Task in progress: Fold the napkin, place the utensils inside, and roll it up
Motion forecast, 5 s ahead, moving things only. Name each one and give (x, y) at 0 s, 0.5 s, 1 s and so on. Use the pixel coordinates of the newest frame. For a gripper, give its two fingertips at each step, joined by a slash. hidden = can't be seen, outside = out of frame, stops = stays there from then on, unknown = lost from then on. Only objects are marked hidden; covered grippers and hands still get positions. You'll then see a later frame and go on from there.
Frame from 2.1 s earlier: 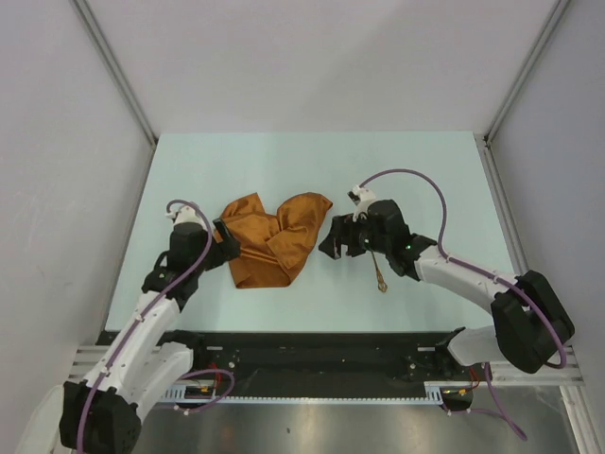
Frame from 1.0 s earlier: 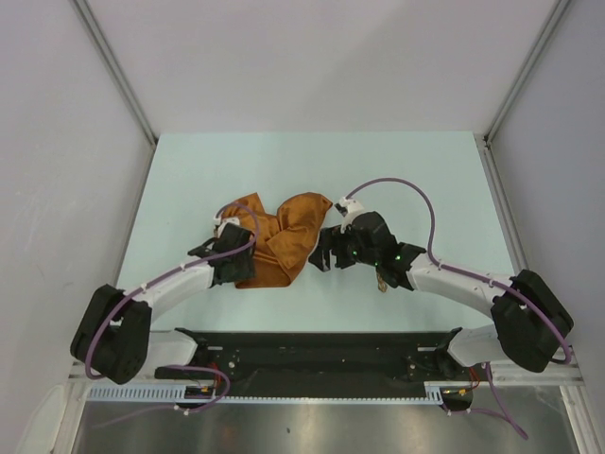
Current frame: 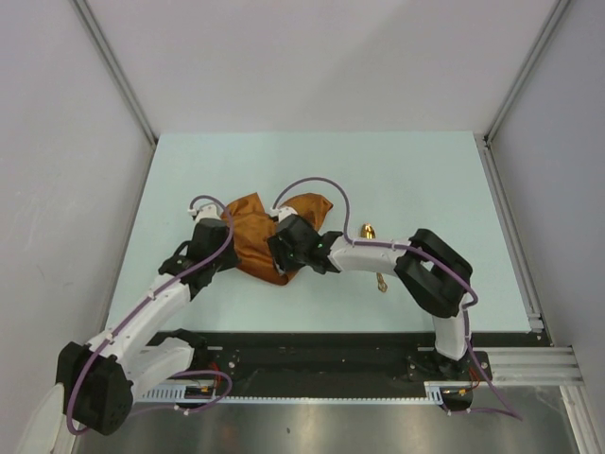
orange-brown cloth napkin: (271, 235) (271, 235) (269, 230) (266, 223) (228, 213) (217, 223) (226, 205) (240, 195) (265, 214) (287, 230) (288, 230)
robot's left gripper: (234, 254)/(234, 254) (238, 254)/(238, 254) (238, 254)/(238, 254) (216, 210)/(216, 210) (101, 131)/(101, 131) (92, 126)/(92, 126) (110, 131)/(110, 131) (83, 134)/(83, 134) (158, 108)/(158, 108) (215, 144)/(239, 136) (208, 168)/(236, 157)
robot's right gripper: (276, 266)/(289, 260) (286, 267)/(291, 264) (287, 263)/(287, 263) (307, 230)/(307, 230) (374, 165)/(374, 165) (358, 153)/(358, 153) (367, 145)/(367, 145) (380, 141)/(380, 141) (389, 96)/(389, 96) (343, 134)/(360, 131) (343, 161)/(367, 159)

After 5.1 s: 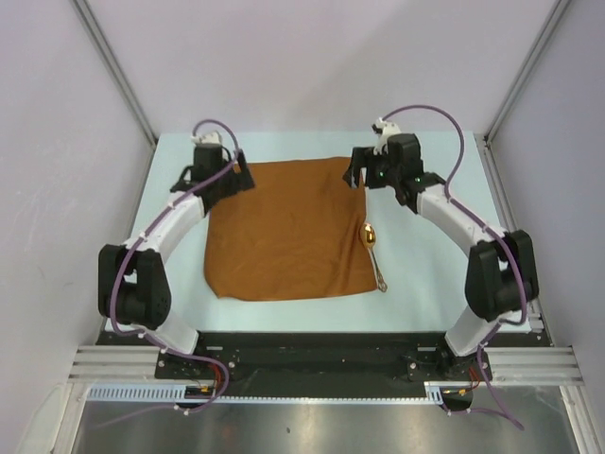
robot's left gripper: (224, 190)/(252, 181) (258, 220)/(285, 216) (343, 254)/(360, 264) (373, 277)/(386, 288) (374, 282)/(383, 289) (376, 283)/(383, 289) (376, 283)/(377, 283) (366, 290)/(366, 290) (377, 290)/(386, 301) (374, 281)/(382, 290) (376, 283)/(381, 290)
robot's right gripper: (345, 177)/(369, 175) (367, 241)/(391, 240) (394, 234)/(414, 239) (418, 221)/(437, 230) (423, 223)/(441, 232) (426, 222)/(444, 231) stops

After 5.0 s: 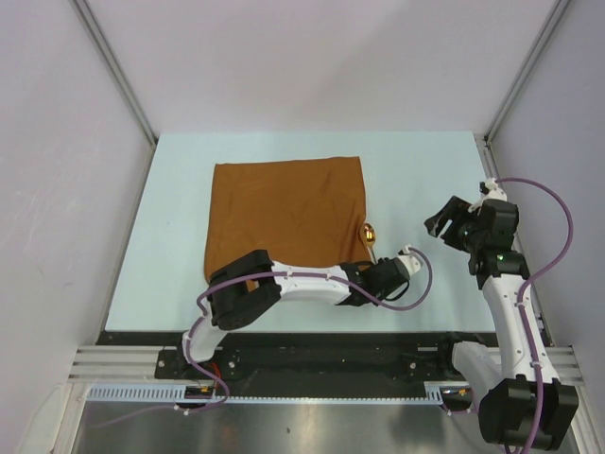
orange-brown cloth napkin: (288, 230) (288, 230) (288, 230) (288, 230) (288, 230) (288, 230) (288, 230) (288, 230) (286, 231) (282, 227) (273, 220)
robot's left gripper: (375, 283)/(381, 290) (379, 287)/(379, 287) (376, 283)/(376, 283) (365, 286)/(372, 294) (370, 283)/(378, 292) (368, 280)/(375, 287) (367, 282)/(374, 288) (372, 287)/(373, 288) (367, 292)/(367, 292) (343, 244)/(343, 244) (289, 214)/(289, 214)

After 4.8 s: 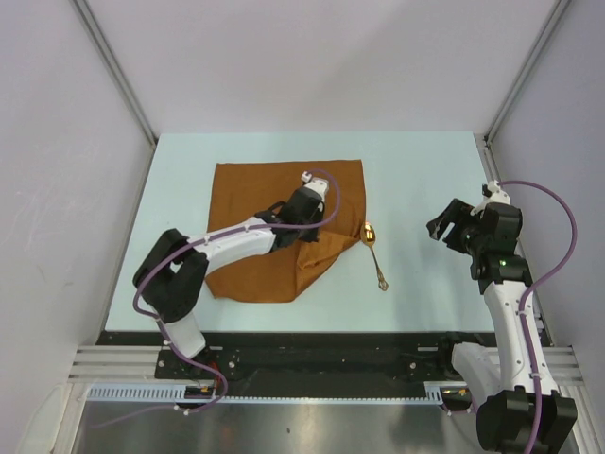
orange-brown cloth napkin: (280, 225) (269, 217) (263, 212) (259, 207) stops
robot's left gripper: (315, 230)/(315, 230) (267, 198)/(267, 198) (243, 178)/(243, 178) (229, 170)/(229, 170) (223, 165)/(223, 165) (225, 165)/(225, 165) (222, 168)/(225, 168) (213, 199)/(229, 194) (203, 225)/(225, 211) (218, 227)/(240, 214) (222, 234)/(243, 221)
robot's right gripper: (429, 224)/(451, 233) (429, 223)/(450, 232) (427, 221)/(448, 230) (426, 221)/(447, 230) (426, 221)/(447, 231) (425, 222)/(446, 231) (420, 222)/(442, 231) (409, 221)/(430, 229) (332, 218)/(350, 221) (334, 185)/(343, 192) (344, 170)/(350, 176)

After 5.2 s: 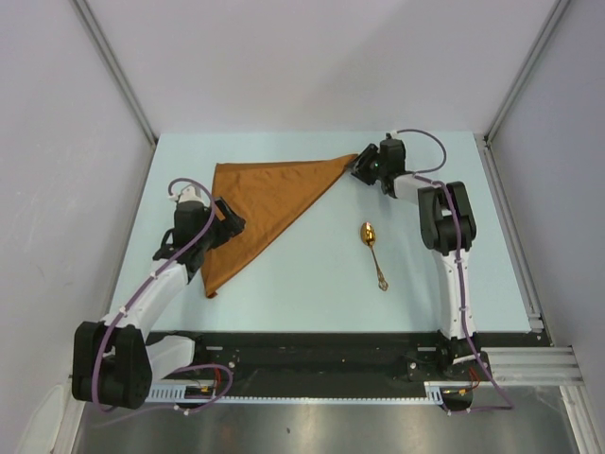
orange-brown cloth napkin: (258, 205) (258, 205) (267, 203) (312, 191) (337, 184) stops
robot's left gripper: (221, 234)/(243, 221) (222, 236)/(244, 223) (223, 236)/(245, 224) (231, 242)/(255, 232) (245, 254)/(264, 247) (254, 243)/(258, 242) (259, 231)/(259, 231) (250, 233)/(277, 245) (236, 241)/(264, 240) (245, 249)/(264, 246) (250, 244)/(251, 243)
robot's right gripper: (347, 167)/(353, 172) (349, 160)/(353, 164) (352, 163)/(352, 163) (420, 173)/(420, 173) (430, 170)/(437, 180) (416, 176)/(425, 187) (389, 187)/(399, 196) (389, 190)/(400, 199) (391, 186)/(402, 195) (386, 192)/(397, 201) (386, 191)/(397, 200)

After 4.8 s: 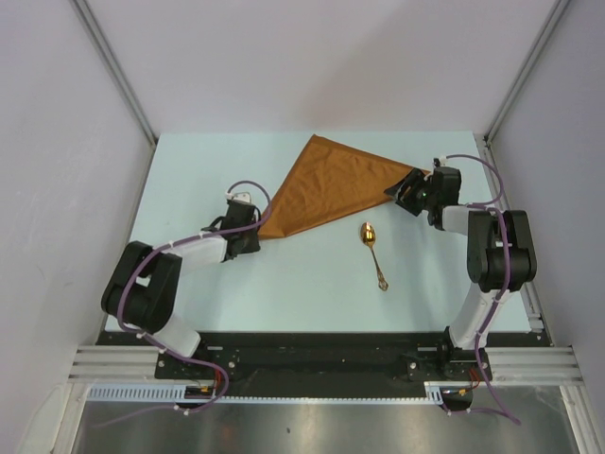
robot's left gripper: (246, 245)/(254, 244) (253, 239)/(253, 239) (247, 251)/(249, 252) (237, 236)/(260, 251) (268, 181)/(289, 184) (291, 173)/(310, 173) (243, 190)/(269, 180) (220, 194)/(246, 185) (210, 198)/(235, 188) stops
robot's right gripper: (386, 191)/(397, 200) (392, 190)/(402, 199) (396, 189)/(406, 199) (400, 188)/(410, 198) (406, 183)/(417, 192) (386, 185)/(401, 191) (327, 183)/(345, 182) (315, 195)/(333, 190) (317, 190)/(335, 187) (316, 185)/(335, 182) (314, 179)/(333, 178)

